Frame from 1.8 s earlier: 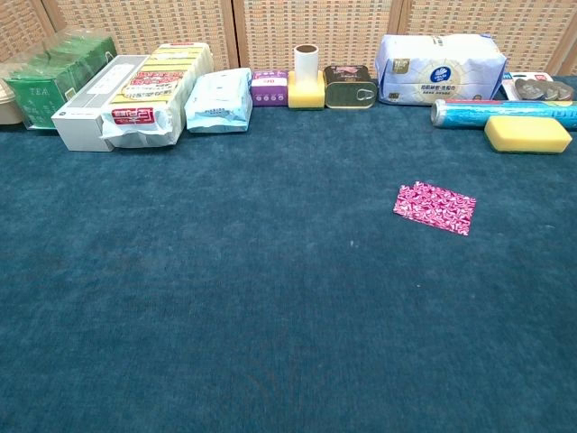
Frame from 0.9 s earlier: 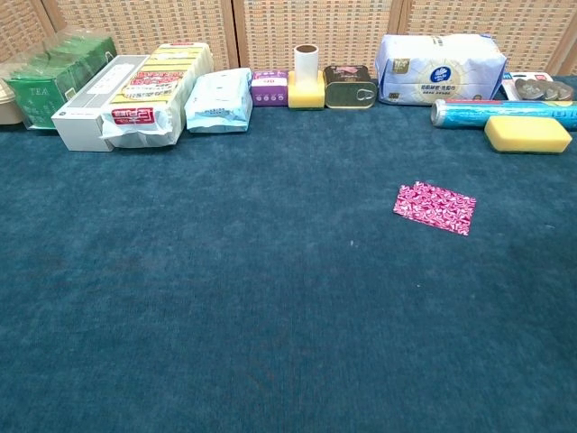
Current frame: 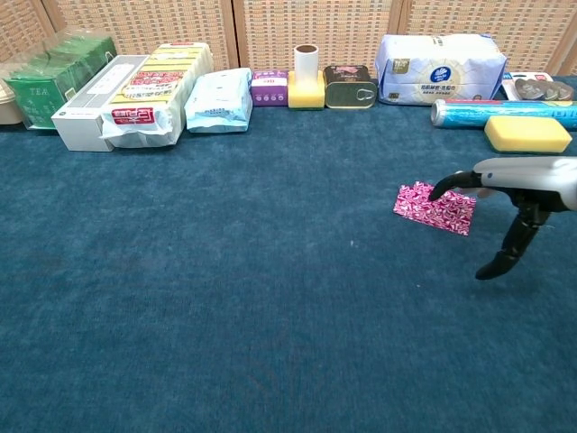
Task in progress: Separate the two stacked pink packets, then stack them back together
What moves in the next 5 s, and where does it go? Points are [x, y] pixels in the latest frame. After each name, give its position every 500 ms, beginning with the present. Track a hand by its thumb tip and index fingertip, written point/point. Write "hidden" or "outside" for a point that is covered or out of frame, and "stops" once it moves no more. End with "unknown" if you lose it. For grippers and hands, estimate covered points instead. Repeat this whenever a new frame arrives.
pink patterned packet: [434, 209] [428, 211] [404, 220] [378, 240] [371, 250] stops
pink patterned packet: [436, 213] [436, 213] [436, 213] [436, 213] [436, 213] [436, 213] [432, 214] [406, 212] [366, 218] [359, 222] [359, 222]
five-fingered robot hand: [478, 276]/[430, 199] [458, 281]/[414, 206] [436, 298]/[389, 220] [419, 317]/[365, 232] [452, 283]/[397, 198] [492, 281]/[437, 200] [490, 297]/[434, 218] [460, 297]/[409, 219] [418, 307]/[369, 226] [408, 289]/[358, 205] [425, 259]/[393, 195]

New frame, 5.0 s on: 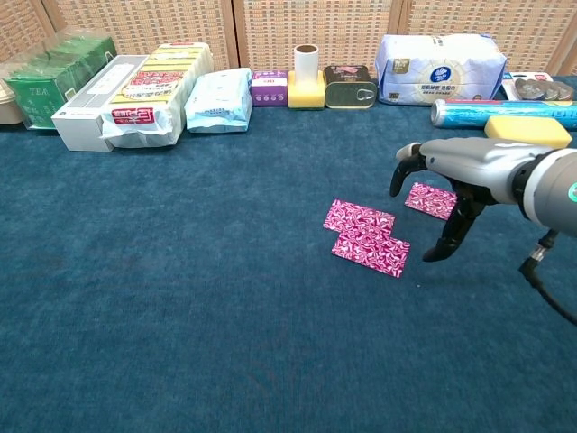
pink patterned packet: [371, 250] [371, 250] [371, 250] [371, 249] [370, 248] [370, 247] [367, 245] [375, 225] [421, 205] [441, 198] [440, 198]
five-fingered robot hand: [425, 259]/[393, 195] [398, 270]/[378, 206] [383, 277]/[371, 213] [388, 274]/[376, 212] [392, 274]/[380, 213] [390, 273]/[382, 222] [388, 266]/[383, 226] [397, 244]/[394, 209] [445, 223]/[445, 193] [463, 216]/[467, 189] [462, 215]/[466, 189]

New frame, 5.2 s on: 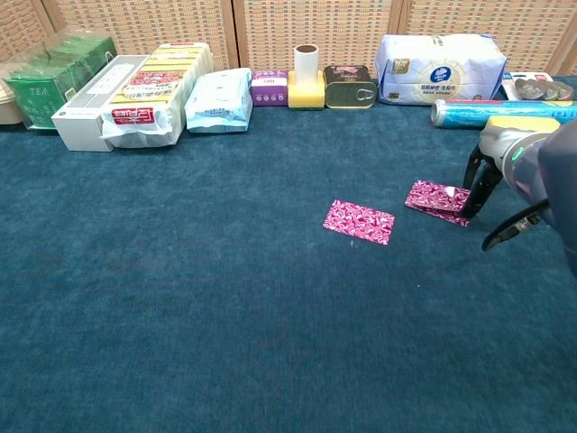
pink patterned packet: [359, 222] [359, 222] [359, 222] [359, 222] [359, 222] [359, 222] [359, 222] [359, 222] [358, 224] [378, 203] [432, 180]
five-fingered robot hand: [463, 215]/[466, 189] [459, 221]/[462, 189] [440, 219]/[442, 186] [381, 240]/[379, 202] [390, 235]/[389, 195] [373, 243]/[377, 202] [366, 242]/[372, 200] [362, 245]/[368, 203] [360, 244]/[364, 209] [381, 220]/[383, 190] [434, 197]/[436, 168]

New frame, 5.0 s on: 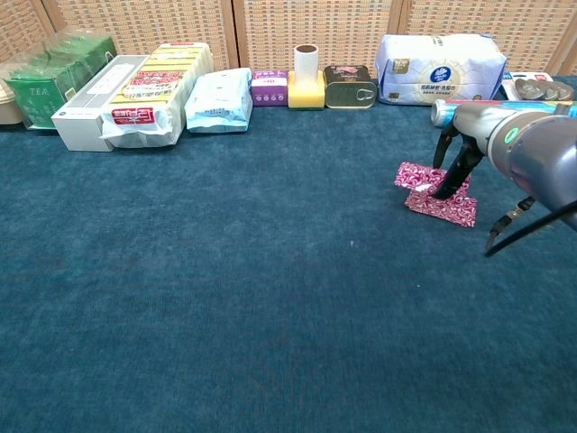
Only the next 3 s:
pink patterned packet: [432, 180] [436, 198] [436, 200] stops
five-fingered robot hand: [434, 197]/[436, 168] [437, 212]/[438, 185] [437, 215]/[437, 187] [439, 215]/[440, 185] [438, 215]/[440, 184] [435, 215]/[436, 175] [420, 186]/[412, 109]

